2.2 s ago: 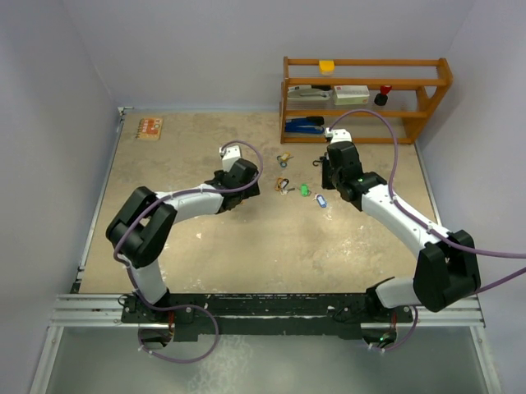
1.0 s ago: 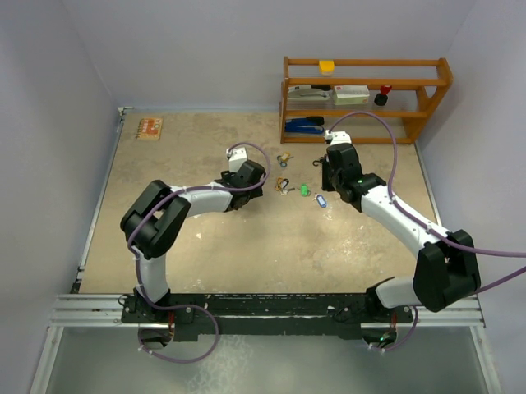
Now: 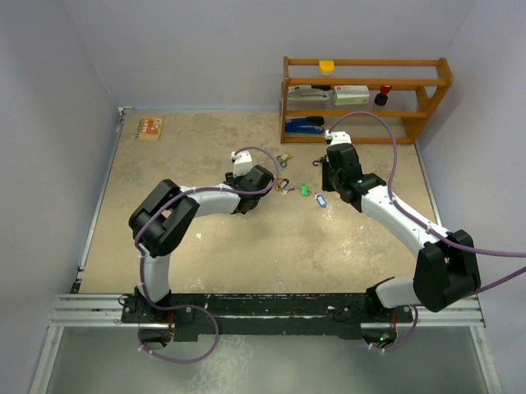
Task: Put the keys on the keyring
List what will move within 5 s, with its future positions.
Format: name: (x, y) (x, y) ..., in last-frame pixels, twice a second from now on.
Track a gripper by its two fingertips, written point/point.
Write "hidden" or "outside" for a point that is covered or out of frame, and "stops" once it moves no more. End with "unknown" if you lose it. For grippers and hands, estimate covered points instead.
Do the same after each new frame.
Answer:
blue carabiner keyring: hidden hidden hidden (272, 180) (279, 183) (283, 184) stops
robot's left gripper: (236, 192)/(249, 190) (241, 190)/(243, 190) (246, 187)/(248, 187) (269, 184)/(270, 184) (279, 188)/(280, 188) (282, 190)/(283, 190) stops
robot's right gripper: (328, 179)/(328, 179) (328, 179)/(328, 179) (317, 180)/(317, 180) (298, 184)/(298, 184) (291, 185)/(291, 185) (289, 185)/(289, 185) stops

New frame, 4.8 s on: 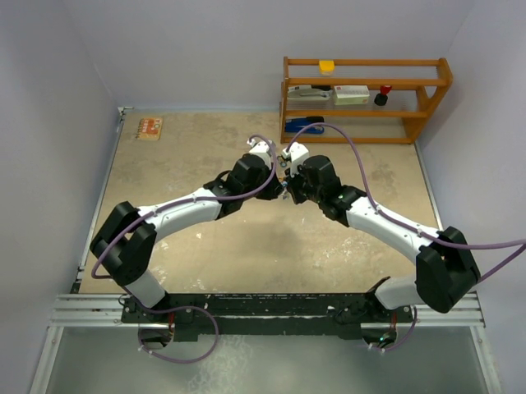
blue carabiner keyring: (284, 185) (285, 187) (286, 189) (291, 190) (294, 190) hidden hidden (334, 191) hidden hidden hidden
robot's left gripper: (283, 190)/(284, 190) (282, 193)/(283, 193) (283, 194)/(284, 195) (274, 188)/(289, 190) (264, 187)/(281, 187) (249, 187)/(268, 185) stops
robot's right gripper: (288, 187)/(288, 187) (289, 187)/(289, 187) (291, 188)/(291, 188) (292, 186)/(292, 186) (297, 184)/(297, 184) (318, 178)/(318, 178) (333, 182)/(333, 182) (329, 180)/(340, 179) (316, 182)/(326, 180) (310, 192)/(317, 190) (312, 192)/(316, 191)

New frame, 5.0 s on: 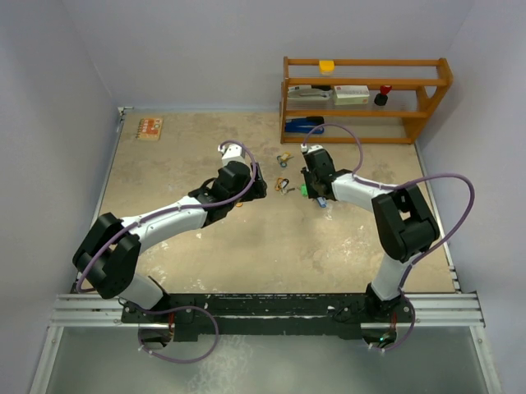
robot's left gripper: (246, 188)/(265, 185) (244, 189)/(264, 186) (244, 189)/(264, 186) (227, 182)/(245, 176) (218, 193)/(236, 190) (219, 191)/(236, 188) (222, 187)/(239, 185) (231, 186)/(246, 184) (232, 186)/(243, 185) (232, 186)/(239, 186) (234, 186)/(236, 186)
robot's right gripper: (312, 192)/(316, 191) (314, 194)/(316, 194) (322, 181)/(322, 181) (324, 176)/(324, 176) stops

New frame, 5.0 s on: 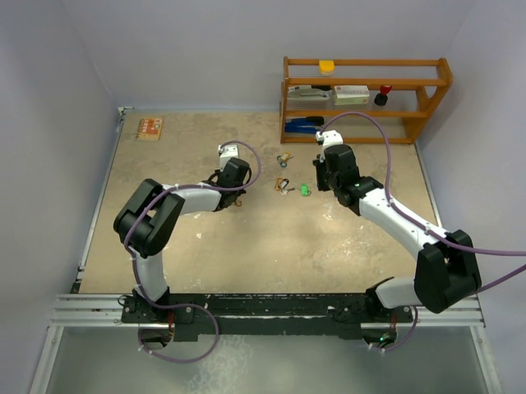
key with blue tag: hidden (310, 188) (302, 192) (296, 191) (294, 190) (293, 190) stops
red carabiner keyring: hidden hidden (275, 183) (280, 184) (284, 185) (286, 185) stops
robot's left gripper: (234, 186)/(236, 186) (239, 189)/(240, 189) (271, 178)/(272, 178) (278, 179)/(280, 179) (284, 180)/(285, 180) (286, 180)/(288, 180) stops
robot's right gripper: (320, 176)/(320, 176) (315, 178)/(315, 178) (300, 185)/(300, 185) (295, 183)/(295, 183) (294, 182)/(294, 182) (292, 183)/(292, 183) stops

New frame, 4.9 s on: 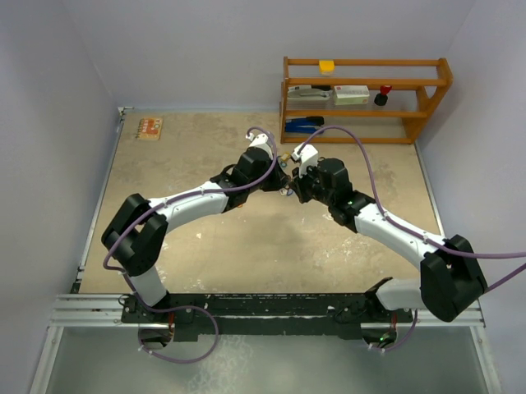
key with blue tag: (290, 192) (290, 191) (292, 197) (296, 193) hidden hidden (337, 226) (341, 233) stops
red carabiner keyring: (288, 185) (288, 182) (289, 187) (294, 190) hidden hidden (343, 227) stops
robot's left gripper: (289, 180)/(290, 180) (290, 176)/(292, 176) (288, 176)/(296, 174) (273, 174)/(287, 171) (255, 178)/(272, 174) (252, 178)/(269, 174) (251, 178)/(268, 173) (246, 179)/(264, 175) (241, 180)/(258, 175) stops
robot's right gripper: (289, 184)/(289, 184) (288, 186)/(288, 186) (288, 186)/(288, 186) (292, 186)/(292, 186) (310, 183)/(310, 183) (335, 199)/(335, 199) (334, 214)/(350, 215) (313, 198)/(329, 196) (296, 189)/(311, 188) (299, 188)/(313, 187) (299, 185)/(308, 184)

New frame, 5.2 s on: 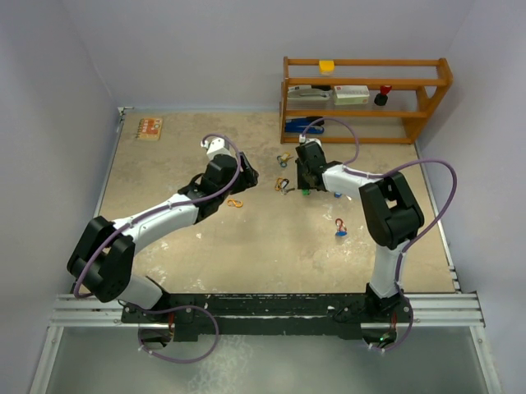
robot's left gripper: (239, 179)/(256, 173) (239, 179)/(257, 174) (239, 183)/(256, 178) (230, 193)/(247, 188) (224, 209)/(242, 205) (228, 210)/(245, 205) (232, 205)/(249, 200) (237, 197)/(253, 193) (237, 195)/(253, 192) (231, 196)/(246, 194) (232, 195)/(244, 194)
robot's right gripper: (301, 185)/(306, 184) (305, 179)/(310, 179) (311, 176)/(315, 175) stops

